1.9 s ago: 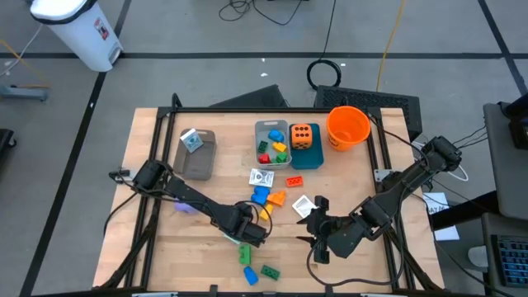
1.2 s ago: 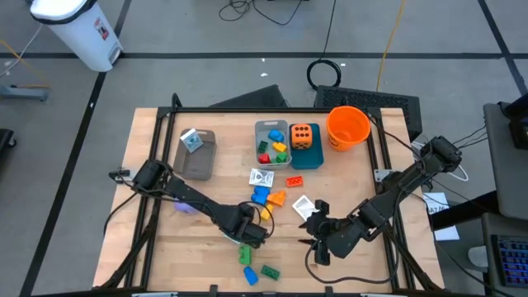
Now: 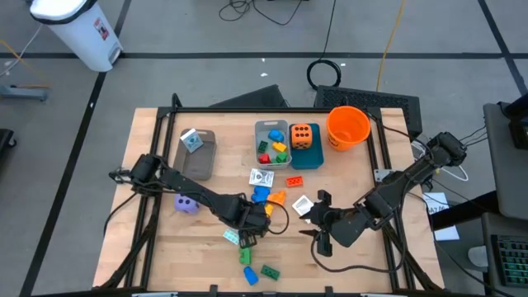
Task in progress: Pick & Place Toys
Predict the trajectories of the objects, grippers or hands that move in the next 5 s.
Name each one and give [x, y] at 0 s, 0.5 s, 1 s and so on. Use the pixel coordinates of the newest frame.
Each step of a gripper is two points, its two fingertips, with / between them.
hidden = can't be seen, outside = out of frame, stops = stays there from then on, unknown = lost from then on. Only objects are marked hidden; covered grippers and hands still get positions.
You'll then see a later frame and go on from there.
robot's left gripper: [245, 217]/[248, 228] [246, 218]/[247, 227] [249, 223]/[249, 227] [249, 224]/[250, 228] [249, 219]/[250, 231] [252, 211]/[252, 224] [253, 213]/[251, 226] [255, 215]/[252, 227] [254, 217]/[252, 226] [251, 207]/[251, 215] [249, 190]/[249, 199]
robot's right gripper: [299, 231]/[300, 219] [298, 230]/[299, 218] [298, 230]/[299, 217] [298, 230]/[299, 217] [298, 230]/[299, 217] [299, 229]/[299, 217] [297, 223]/[298, 211] [296, 220]/[298, 208] [294, 214]/[296, 203] [286, 208]/[289, 197] [273, 188]/[277, 180]

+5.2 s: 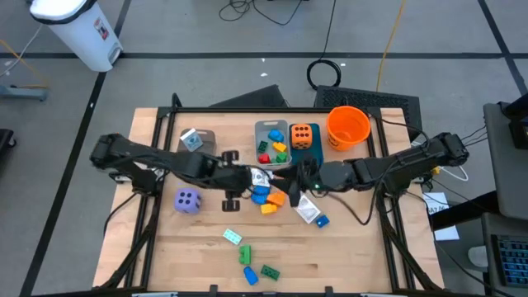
yellow toy brick: hidden [250, 174] [252, 176] [255, 174] [257, 172] [254, 168] [258, 159] [266, 146] [271, 138] hidden [269, 150]
robot's left gripper: [245, 177]/[245, 187] [244, 169]/[245, 179] [250, 172]/[251, 182] [255, 169]/[256, 179] [256, 166]/[257, 176] [257, 157]/[259, 173] [237, 151]/[237, 170] [213, 135]/[212, 154] [210, 130]/[211, 148] stops
robot's right gripper: [269, 180]/[272, 173] [256, 177]/[260, 174] [255, 174]/[259, 171] [255, 174]/[260, 172] [255, 172]/[258, 171] [254, 169]/[256, 168] [258, 159]/[261, 158] [273, 134]/[275, 131] [272, 146]/[275, 143] [271, 148]/[276, 143] [260, 130]/[265, 126]

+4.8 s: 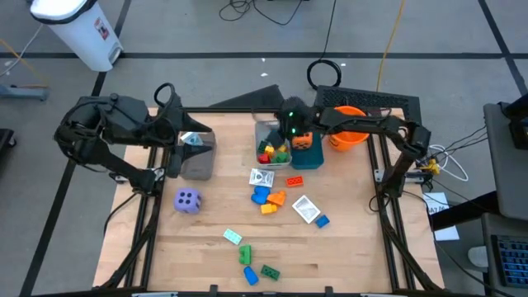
robot's right gripper: [265, 139]/[271, 135] [257, 134]/[262, 130] [252, 165]/[255, 159] [253, 180]/[255, 172] [260, 205]/[259, 197] [265, 220]/[262, 211] [270, 227]/[266, 217] [297, 223]/[291, 209] [301, 223]/[296, 208] [300, 222]/[296, 207] [298, 225]/[294, 211]

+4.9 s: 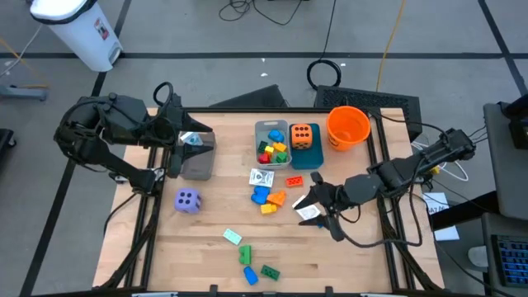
blue square brick: [322, 221] hidden hidden hidden [322, 221] [322, 221] [322, 221] [322, 222] [320, 222] [308, 225] [282, 179]
robot's right gripper: [298, 224]/[295, 210] [297, 226]/[293, 212] [299, 226]/[294, 211] [320, 241]/[314, 227] [330, 237]/[327, 224] [329, 235]/[324, 223] [326, 225]/[323, 214] [327, 226]/[324, 216] [322, 228]/[319, 218] [313, 234]/[310, 227] [278, 182]/[276, 173]

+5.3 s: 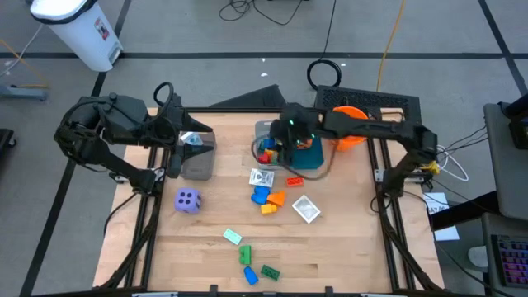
robot's left gripper: [213, 130]/[214, 147] [213, 130]/[214, 147] [213, 130]/[214, 147] [213, 130]/[214, 147] [214, 129]/[216, 146] [233, 132]/[235, 149] [229, 169]/[229, 186] [241, 211]/[244, 229] [218, 230]/[223, 245] [226, 234]/[223, 250] [228, 233]/[223, 247]
robot's right gripper: [267, 149]/[268, 142] [270, 147]/[273, 142] [265, 135]/[270, 129] [261, 129]/[265, 123] [253, 157]/[252, 148] [252, 173]/[250, 163] [254, 185]/[249, 175] [278, 238]/[270, 228] [312, 254]/[306, 242] [306, 253]/[302, 240] [305, 251]/[301, 238]

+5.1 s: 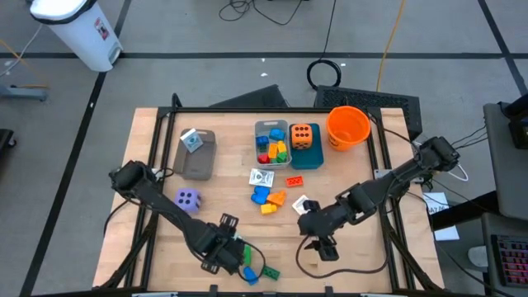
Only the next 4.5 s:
light turquoise brick: [233, 237] hidden hidden hidden hidden hidden hidden hidden [260, 174] [263, 172]
robot's left gripper: [228, 235]/[223, 248] [233, 230]/[229, 243] [235, 228]/[230, 240] [236, 224]/[231, 237] [237, 224]/[231, 235] [235, 223]/[229, 235] [235, 219]/[233, 227] [241, 181]/[242, 189] [255, 172]/[256, 181] [257, 170]/[257, 179]
robot's right gripper: [305, 250]/[301, 237] [305, 235]/[302, 221] [305, 231]/[303, 217] [303, 226]/[301, 213] [301, 222]/[299, 209] [302, 222]/[300, 209] [301, 220]/[300, 207] [281, 199]/[284, 189] [263, 186]/[268, 181] [257, 180]/[262, 177]

